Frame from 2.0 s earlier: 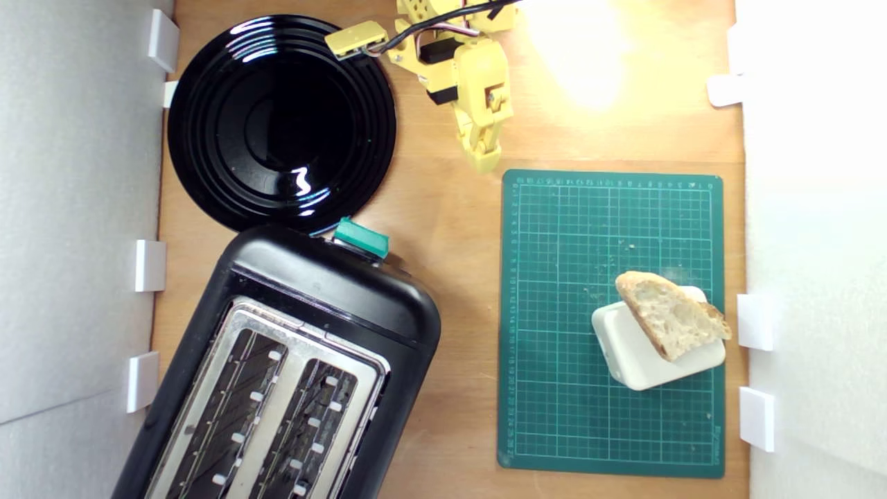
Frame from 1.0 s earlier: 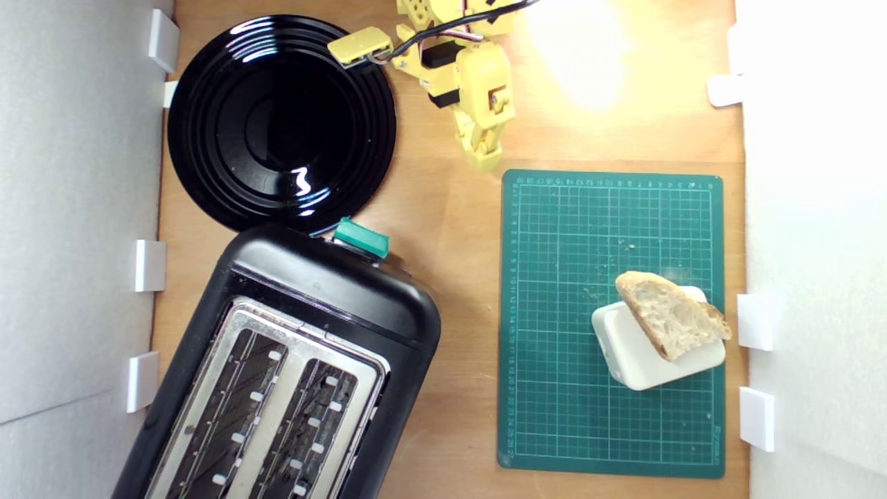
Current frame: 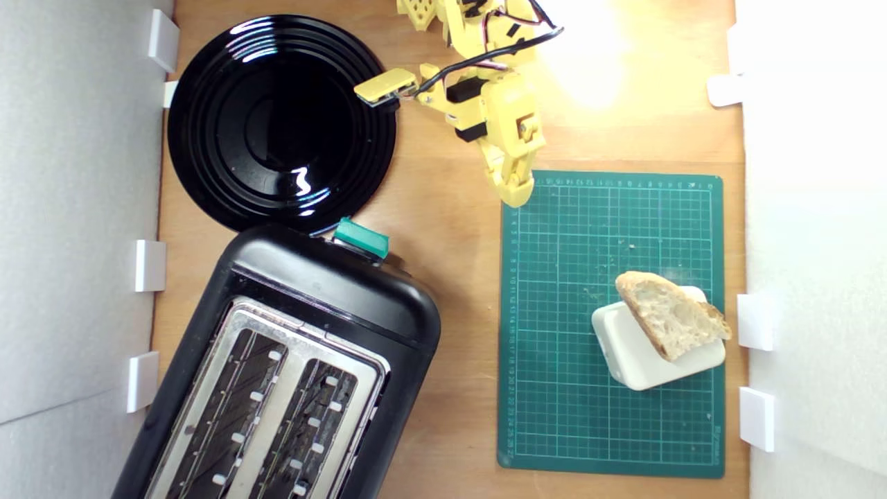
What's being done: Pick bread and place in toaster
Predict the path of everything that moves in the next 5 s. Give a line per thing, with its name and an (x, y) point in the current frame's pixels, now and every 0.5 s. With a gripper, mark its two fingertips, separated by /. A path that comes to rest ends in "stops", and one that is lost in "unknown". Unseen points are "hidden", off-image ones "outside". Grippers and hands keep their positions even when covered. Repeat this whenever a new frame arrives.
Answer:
yellow robot gripper: (511, 205)/(520, 204) (522, 210)/(530, 209) (539, 209)/(547, 208) (551, 210)/(560, 208) (556, 219)/(571, 221) (555, 225)/(585, 235) (553, 231)/(599, 249) (569, 243)/(616, 262) (585, 249)/(632, 268) (596, 260)/(645, 277) (603, 270)/(651, 288)

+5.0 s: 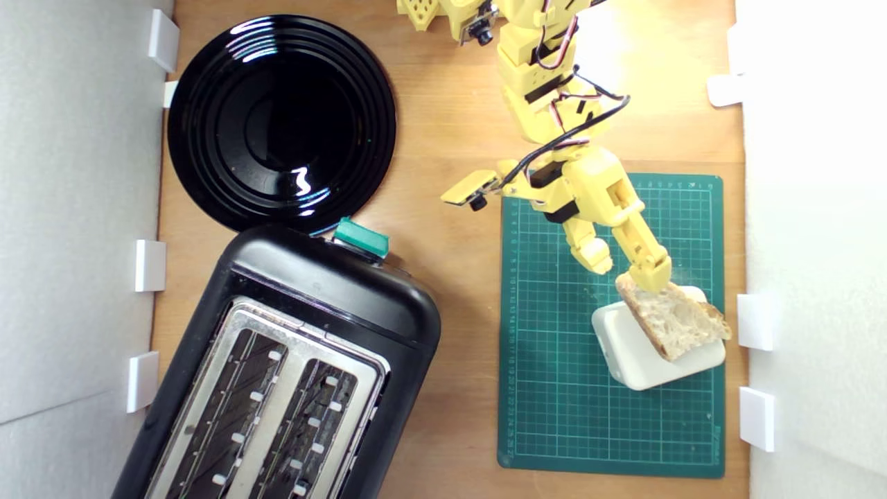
bread slice: (671, 315) (671, 315) (671, 315) (671, 315) (671, 315) (673, 314) (683, 312) (681, 317) (672, 340) (663, 364) (669, 351)
yellow robot gripper: (603, 270)/(651, 288) (613, 279)/(663, 297) (617, 286)/(668, 305) (620, 287)/(670, 305) (624, 288)/(673, 305) (632, 288)/(671, 303) (649, 288)/(681, 299) (645, 291)/(678, 302) (627, 306)/(667, 317) (609, 320)/(656, 331) (609, 305)/(667, 301)

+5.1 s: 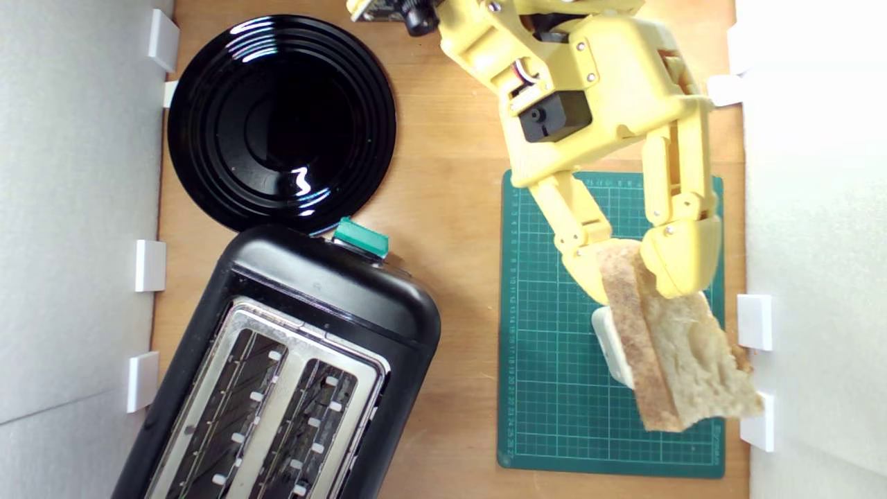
bread slice: (671, 347) (575, 332) (476, 298) (378, 272) (280, 247) (256, 244) (255, 237) (259, 251) (260, 257) (253, 273) (244, 294)
yellow robot gripper: (610, 301)/(671, 292) (501, 270)/(576, 258) (416, 241)/(491, 239) (337, 221)/(406, 232) (258, 201)/(322, 226) (238, 198)/(305, 226) (238, 198)/(297, 223) (240, 212)/(297, 237) (240, 218)/(296, 243) (232, 233)/(291, 258) (224, 252)/(283, 277)

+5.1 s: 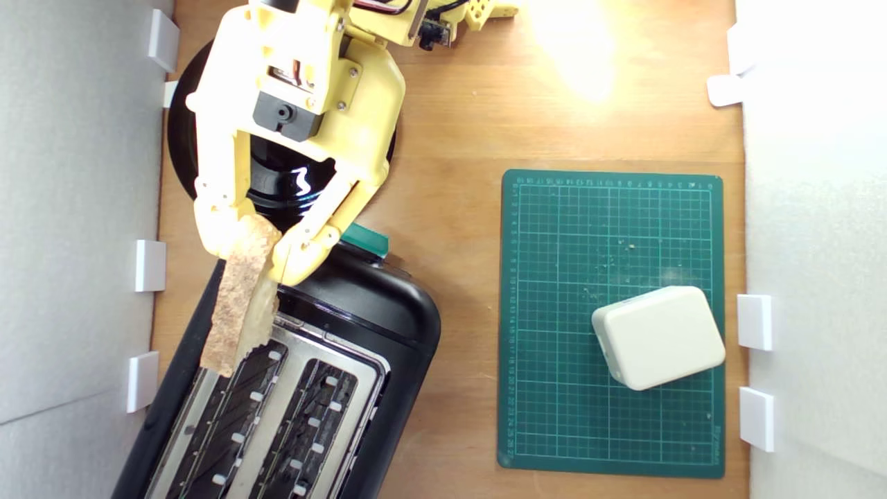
bread slice: (243, 298) (245, 313) (243, 327) (234, 341) (232, 351) (231, 361) (229, 374) (244, 390) (254, 396) stops
yellow robot gripper: (222, 256)/(281, 281) (222, 273)/(280, 297) (222, 288)/(279, 312) (215, 305)/(269, 327) (218, 317)/(271, 338) (220, 330)/(270, 351) (219, 344)/(268, 366) (224, 353)/(293, 381) (288, 345)/(380, 371) (390, 325)/(498, 343) (527, 309)/(589, 319)

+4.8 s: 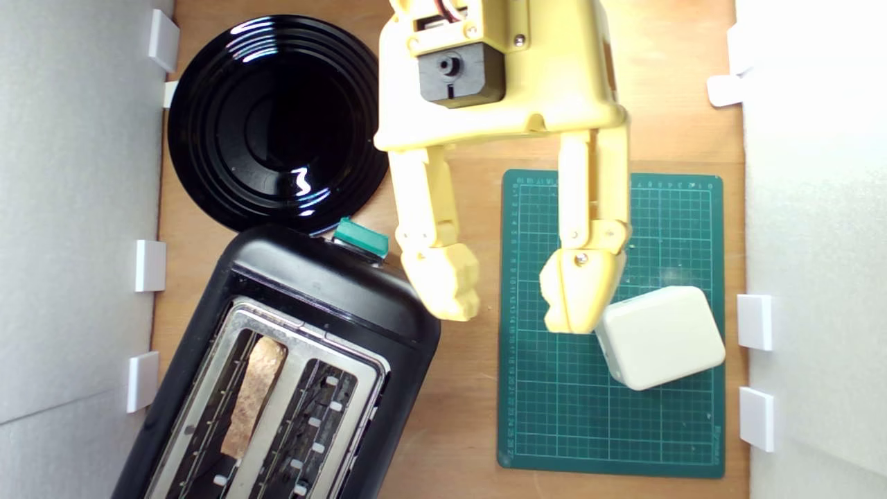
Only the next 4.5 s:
yellow robot gripper: (466, 317)/(559, 330) (591, 289)/(619, 296) (595, 233)/(611, 237) (577, 190)/(591, 193) (563, 158)/(575, 160) (533, 159)/(543, 159) (510, 168)/(519, 167) (502, 168)/(510, 166) stops

